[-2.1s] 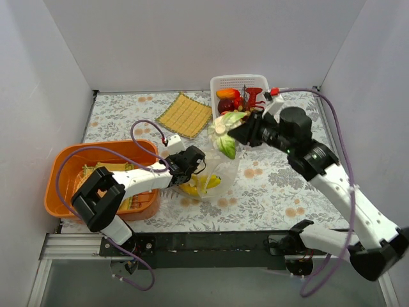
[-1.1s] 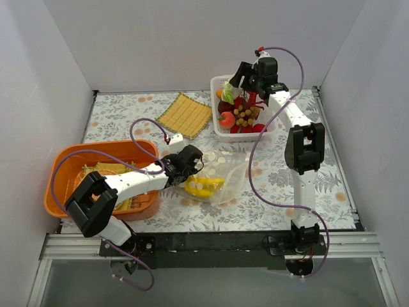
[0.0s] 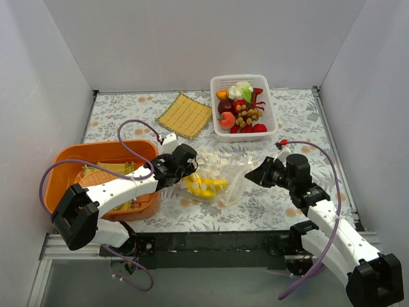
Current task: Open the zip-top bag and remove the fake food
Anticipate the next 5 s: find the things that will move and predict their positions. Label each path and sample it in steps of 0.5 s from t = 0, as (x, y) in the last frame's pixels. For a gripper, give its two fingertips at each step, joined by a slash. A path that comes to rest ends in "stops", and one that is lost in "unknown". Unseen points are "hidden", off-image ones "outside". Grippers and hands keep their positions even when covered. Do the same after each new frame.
yellow banana bunch: (206, 187) (206, 187) (206, 187) (206, 187) (208, 187) (208, 187) (208, 187) (212, 182) (213, 178) (214, 173) (213, 173)
clear zip-top bag with white dots: (217, 177) (217, 177) (217, 177) (215, 178) (217, 178) (217, 178) (217, 178) (218, 172) (214, 170) (210, 171) (206, 172)
robot's left gripper: (184, 168)/(191, 165) (189, 162)/(201, 158) (181, 172)/(196, 168) (182, 172)/(195, 168) (181, 173)/(190, 170) (181, 178)/(190, 175) (187, 177)/(188, 177) (197, 164)/(198, 164) (198, 162)/(199, 162) (193, 175)/(194, 175) (195, 159)/(204, 157)
robot's right gripper: (246, 174)/(246, 174) (238, 177)/(238, 177) (232, 179)/(235, 180) (230, 182)/(235, 183) (241, 184)/(242, 185) (239, 185)/(241, 185) (237, 182)/(240, 183) (232, 176)/(238, 178) (232, 176)/(241, 179) (229, 173)/(239, 177) (231, 169)/(240, 173)

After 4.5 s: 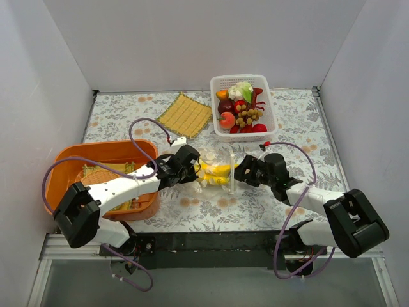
yellow banana bunch: (214, 173) (213, 173) (212, 174) (209, 179) (208, 180) (208, 181) (209, 180) (211, 177) (212, 175) stops
clear zip-top bag with white dots: (210, 171) (206, 172) (205, 174) (204, 179) stops
robot's left gripper: (193, 175)/(194, 175) (195, 159)/(204, 157) (202, 161)/(207, 161) (202, 172)/(205, 171) (199, 166)/(209, 164) (194, 170)/(196, 170) (193, 176)/(194, 175) (194, 174)/(196, 173) (191, 178)/(192, 178) (190, 181)/(191, 181) (192, 183)/(193, 182)
robot's right gripper: (229, 173)/(239, 177) (231, 169)/(240, 173) (229, 167)/(238, 172) (226, 167)/(235, 172) (221, 165)/(230, 169) (221, 167)/(230, 170) (218, 170)/(228, 173) (217, 166)/(228, 169) (225, 164)/(225, 164) (221, 168)/(231, 170) (219, 171)/(229, 172)

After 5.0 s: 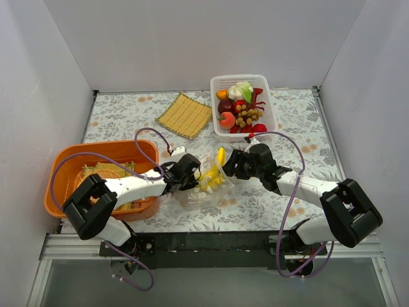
yellow banana bunch: (212, 172) (214, 169) (217, 165) (221, 163) (224, 161) (229, 158) (231, 156) (232, 157) (235, 153) (242, 143) (252, 116)
clear zip-top bag with white dots: (205, 181) (206, 180) (208, 179) (211, 178) (213, 177) (214, 177) (214, 176) (214, 175) (212, 173) (210, 170) (211, 169)
robot's left gripper: (193, 183)/(194, 183) (195, 184)/(196, 183) (190, 183)/(198, 181) (190, 187)/(191, 186) (190, 187)/(191, 187) (188, 179)/(198, 177) (188, 175)/(201, 171) (193, 174)/(198, 173) (189, 171)/(191, 170) (187, 170)/(188, 170) (186, 172)/(187, 172)
robot's right gripper: (220, 170)/(229, 172) (221, 171)/(227, 172) (226, 166)/(228, 166) (230, 165)/(233, 165) (234, 162)/(237, 162) (238, 160)/(241, 159) (240, 160)/(243, 159) (240, 160)/(243, 160) (243, 159)/(246, 158) (252, 147)/(255, 147) (267, 120)/(271, 120)

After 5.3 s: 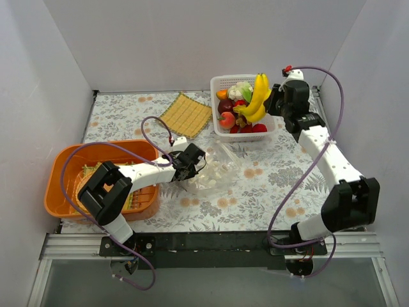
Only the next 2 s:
yellow banana bunch: (255, 100) (240, 103) (237, 114) (235, 122) (235, 122)
robot's left gripper: (188, 173)/(189, 172) (192, 171)/(193, 170) (194, 169)/(195, 168) (187, 160)/(208, 156) (190, 154)/(213, 150)
robot's right gripper: (266, 103)/(269, 103) (251, 107)/(254, 107) (253, 121)/(262, 124) (257, 123)/(272, 126) (264, 151)/(282, 152)

